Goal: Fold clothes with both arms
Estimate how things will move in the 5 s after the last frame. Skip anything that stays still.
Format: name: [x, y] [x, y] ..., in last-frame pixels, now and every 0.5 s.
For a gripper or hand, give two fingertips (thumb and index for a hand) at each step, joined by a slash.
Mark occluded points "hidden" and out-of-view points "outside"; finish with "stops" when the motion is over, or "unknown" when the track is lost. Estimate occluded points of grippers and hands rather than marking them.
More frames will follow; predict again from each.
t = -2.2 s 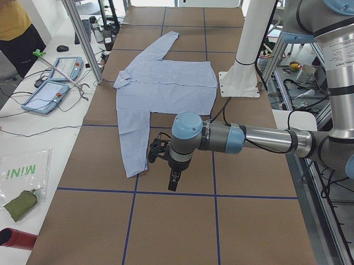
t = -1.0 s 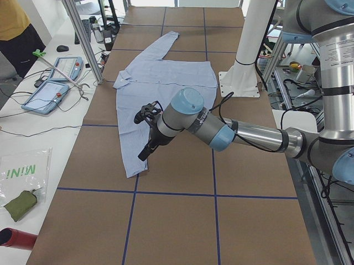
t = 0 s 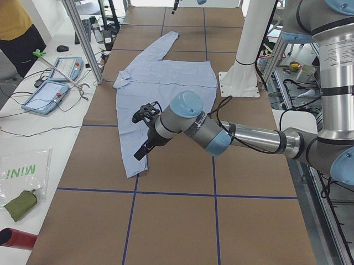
reacher stick with green handle: [61, 73] [61, 73] [61, 73] [61, 73] [61, 72] [47, 58] [8, 19] hidden hidden hidden hidden
human hand on the left: outside outside outside [33, 38]/[34, 41] [39, 48]/[38, 52] [36, 48]/[35, 53] [14, 28]/[17, 35] outside outside outside outside
robot's right gripper: [172, 14]/[173, 10] [173, 25]/[175, 22] [175, 34]/[177, 30] [177, 34]/[178, 31] [177, 34]/[178, 32] [176, 35]/[178, 32] [177, 34]/[177, 34] [175, 33]/[175, 33] [164, 33]/[164, 33] [150, 51]/[150, 51] [146, 65]/[146, 65]

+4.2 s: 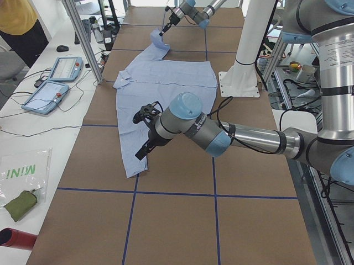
robot's left gripper: [139, 157]/[153, 143] [139, 158]/[153, 144] [139, 158]/[153, 144] [139, 160]/[153, 145] [139, 161]/[153, 147] [136, 163]/[150, 149] [136, 168]/[149, 153] [143, 170]/[153, 154] [143, 174]/[149, 157] [140, 173]/[143, 158] [141, 172]/[144, 161]
robot's right gripper: [159, 36]/[159, 36] [148, 56]/[148, 56] [145, 69]/[145, 69] [149, 79]/[149, 79] [154, 85]/[155, 82] [147, 76]/[149, 68] [147, 40]/[147, 34] [157, 10]/[155, 5] [163, 1]/outside stops

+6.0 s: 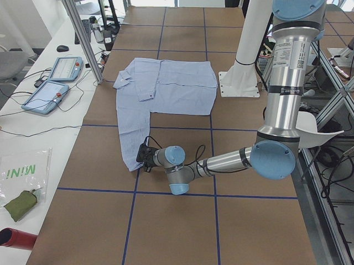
light blue striped shirt: [159, 96] [161, 93] [163, 91] [165, 88] stops
robot's left gripper: [143, 159]/[143, 159] [136, 126]/[136, 126] [143, 87]/[143, 87] [147, 64]/[148, 64] [151, 54]/[151, 54] [160, 56]/[161, 53] [163, 61]/[168, 50] [165, 69]/[172, 58] [173, 83]/[179, 71] [181, 102]/[184, 89] [197, 112]/[197, 100]
robot's right gripper: [164, 1]/outside [164, 1]/outside [165, 1]/outside [165, 1]/outside [165, 1]/outside [165, 1]/outside [165, 1]/outside [165, 10]/[164, 6] [178, 26]/[177, 24] [193, 43]/[193, 40] [198, 47]/[198, 42]

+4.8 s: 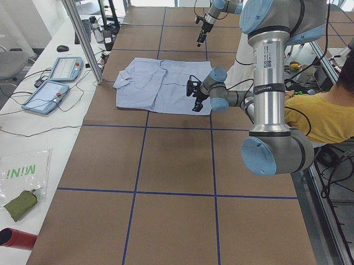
robot's left gripper: [192, 110]/[193, 97] [203, 115]/[202, 103] [204, 114]/[203, 108] [204, 115]/[204, 109] [206, 116]/[206, 111] [207, 113]/[207, 111] [207, 112]/[207, 112] [207, 110]/[207, 110] stops
robot's right gripper: [198, 47]/[197, 42] [199, 49]/[199, 43] [198, 50]/[198, 44] [197, 50]/[198, 44] [197, 50]/[197, 44] [197, 51]/[198, 45] [199, 52]/[199, 46] [203, 57]/[203, 52] [206, 61]/[206, 58] [208, 64]/[208, 60] [208, 65]/[208, 62]

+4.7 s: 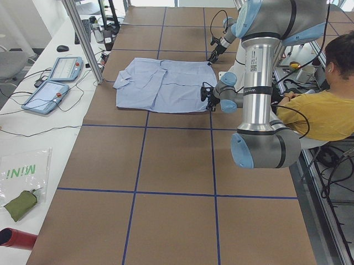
light blue striped shirt: [165, 86] [165, 86] [168, 85] [171, 83] [174, 82] [174, 82] [169, 83] [166, 85] [164, 85] stops
robot's left gripper: [207, 109]/[207, 109] [207, 109]/[207, 108] [207, 106]/[207, 106] [214, 88]/[214, 87] [221, 69]/[221, 69] [199, 74]/[199, 74] [177, 74]/[177, 73] [157, 82]/[157, 82] [147, 97]/[147, 97] [145, 103]/[145, 102] [143, 103]/[143, 103]
robot's right gripper: [208, 65]/[208, 61] [207, 65]/[207, 63] [207, 62]/[207, 62] [209, 48]/[209, 47] [210, 33]/[210, 33] [197, 37]/[197, 37] [177, 34]/[177, 34] [162, 41]/[162, 41] [155, 51]/[155, 51] [152, 53]/[152, 53] [151, 53]/[151, 53]

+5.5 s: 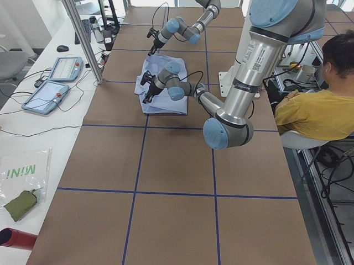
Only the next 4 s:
light blue striped shirt: [162, 86] [162, 86] [162, 87] [162, 87] [162, 87] [162, 87] [162, 87] [160, 91] [157, 94]
robot's left gripper: [144, 102]/[144, 102] [143, 102]/[145, 97] [155, 98]/[159, 87] [176, 106]/[178, 93] [179, 112]/[179, 102] [182, 114]/[183, 104] [184, 112]/[184, 106] [183, 110]/[183, 109] [167, 118]/[167, 118]
robot's right gripper: [149, 55]/[149, 55] [146, 54]/[148, 49] [150, 48]/[152, 42] [151, 48]/[153, 42] [152, 49]/[153, 43] stops

